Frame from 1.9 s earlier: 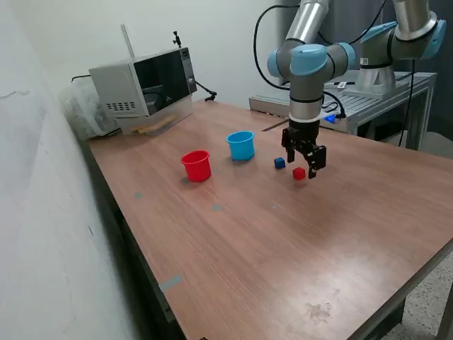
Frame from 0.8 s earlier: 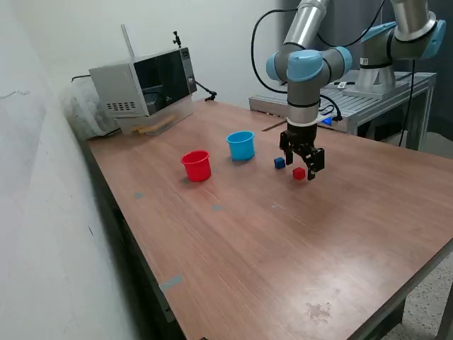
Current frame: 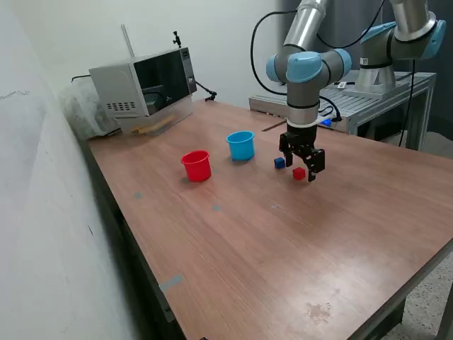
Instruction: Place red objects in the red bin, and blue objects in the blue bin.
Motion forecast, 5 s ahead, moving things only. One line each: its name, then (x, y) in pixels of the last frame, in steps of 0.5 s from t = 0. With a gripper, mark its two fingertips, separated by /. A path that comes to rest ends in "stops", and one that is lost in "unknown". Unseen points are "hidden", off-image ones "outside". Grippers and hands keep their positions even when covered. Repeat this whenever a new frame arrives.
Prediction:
red cube: (299, 174) (299, 174) (299, 174) (299, 173) (294, 158) (282, 128) (252, 115) (216, 125) hidden hidden hidden
gripper: (291, 166)/(312, 180) (291, 168)/(312, 181) (291, 168)/(312, 181) (300, 177)/(300, 177) (295, 162)/(295, 162) (288, 132)/(288, 132) (252, 116)/(252, 116) (213, 131)/(213, 131) (197, 142)/(197, 142) (194, 143)/(194, 143) (195, 135)/(200, 150)

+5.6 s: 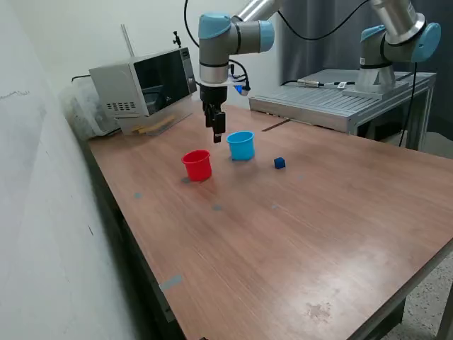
gripper: (211, 127)/(219, 141) (247, 103)/(258, 115) (269, 94)/(282, 105) (282, 104)/(298, 113) (288, 121)/(304, 130) (288, 133)/(305, 142) (290, 144)/(307, 153) (288, 153)/(305, 163) (281, 153)/(296, 164) stops

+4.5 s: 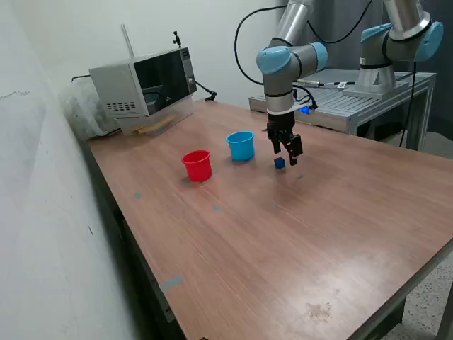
blue cube: (280, 163) (280, 163) (280, 163) (280, 163) (280, 163) (280, 163) (280, 163) (280, 163) (280, 163) (278, 154) (276, 144)
gripper: (279, 153)/(294, 164) (279, 154)/(294, 164) (275, 154)/(290, 165) (273, 155)/(288, 166) (271, 154)/(286, 166) (272, 154)/(287, 166) (272, 154)/(287, 166) (273, 154)/(288, 166) (280, 163)/(280, 163) (280, 163)/(280, 163) (277, 146)/(277, 146)

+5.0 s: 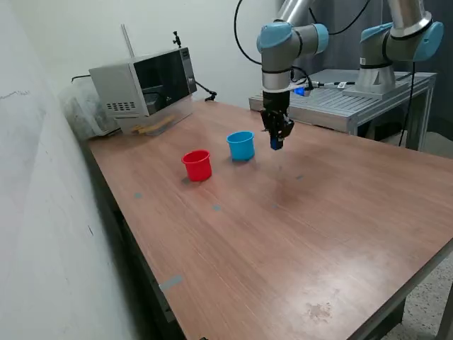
blue cube: (276, 144) (261, 125) (250, 116) (246, 120) (245, 129) (245, 134) hidden hidden hidden hidden hidden
gripper: (277, 146)/(277, 146) (264, 123)/(264, 123) (248, 115)/(248, 115) (248, 118)/(248, 118) (249, 119)/(249, 119) (244, 110)/(253, 121) (248, 105)/(257, 115) (285, 74)/(299, 82) (335, 46)/(356, 50) (341, 40)/(362, 43) (341, 39)/(362, 42)

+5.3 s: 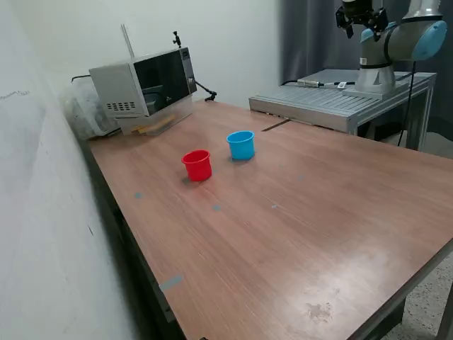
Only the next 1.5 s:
gripper: (352, 36)/(377, 39) (371, 32)/(401, 33) (374, 31)/(404, 32) (374, 31)/(404, 32)

